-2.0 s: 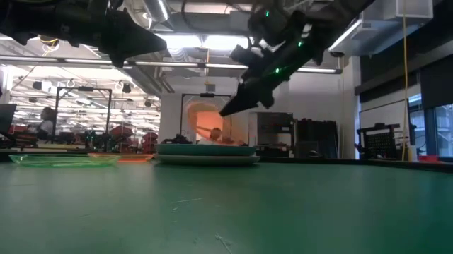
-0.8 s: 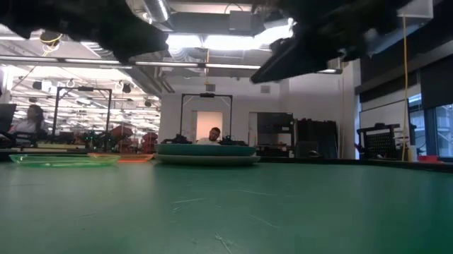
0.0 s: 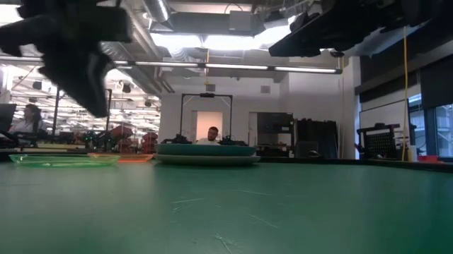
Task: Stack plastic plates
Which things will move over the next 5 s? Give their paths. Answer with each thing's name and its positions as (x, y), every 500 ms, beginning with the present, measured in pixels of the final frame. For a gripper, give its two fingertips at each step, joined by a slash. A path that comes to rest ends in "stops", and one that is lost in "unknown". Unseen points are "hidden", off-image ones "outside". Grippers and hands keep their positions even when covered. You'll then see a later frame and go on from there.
translucent green plate: (64, 160) (64, 160) (64, 160) (103, 142) (164, 108) (207, 114) hidden hidden hidden hidden hidden
robot's left gripper: (105, 117)/(100, 117) (65, 151)/(60, 154) (62, 162)/(58, 166) (88, 142)/(88, 143) (168, 91)/(168, 91) (206, 100)/(206, 100) (214, 124)/(214, 124) (206, 108)/(208, 111) (136, 109)/(136, 112) (123, 143)/(122, 147) (123, 153)/(124, 158)
robot's right gripper: (282, 47)/(271, 53) (281, 50)/(270, 56) (281, 50)/(270, 56) (281, 50)/(270, 56) (286, 60)/(275, 65) (285, 60)/(274, 64) (284, 62)/(274, 66) (284, 63)/(274, 67) (286, 66)/(276, 70) stops

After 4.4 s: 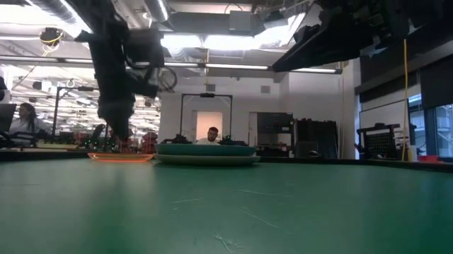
translucent orange plate: (121, 157) (122, 157) (122, 156) (127, 146) (152, 128) (194, 123) (207, 128) hidden hidden hidden hidden
robot's left gripper: (125, 137)/(124, 140) (124, 152)/(124, 157) (123, 156)/(123, 157) (126, 144)/(126, 144) (153, 117)/(153, 117) (197, 111)/(197, 111) (206, 120)/(206, 120) (200, 111)/(202, 111) (129, 99)/(124, 92) outside outside

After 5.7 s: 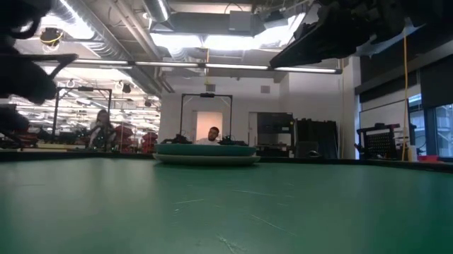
translucent pink plate: hidden (128, 106) (175, 110) (202, 125) (201, 143) hidden hidden hidden hidden hidden hidden
robot's left gripper: outside (114, 103)/(114, 103) (171, 85)/(171, 84) (182, 108)/(183, 108) (182, 123)/(188, 121) (196, 77)/(197, 72) (176, 66)/(174, 64) (158, 59)/(157, 58) (138, 63)/(138, 63) (120, 69)/(120, 69) (115, 63)/(115, 63)
robot's right gripper: (280, 61)/(272, 65) (279, 62)/(272, 66) (279, 61)/(271, 65) (278, 60)/(271, 64) (278, 60)/(271, 64) (280, 54)/(272, 62) (282, 83)/(275, 90) (312, 68)/(304, 76) (330, 61)/(325, 69) (353, 66)/(350, 70) (355, 69)/(355, 69)

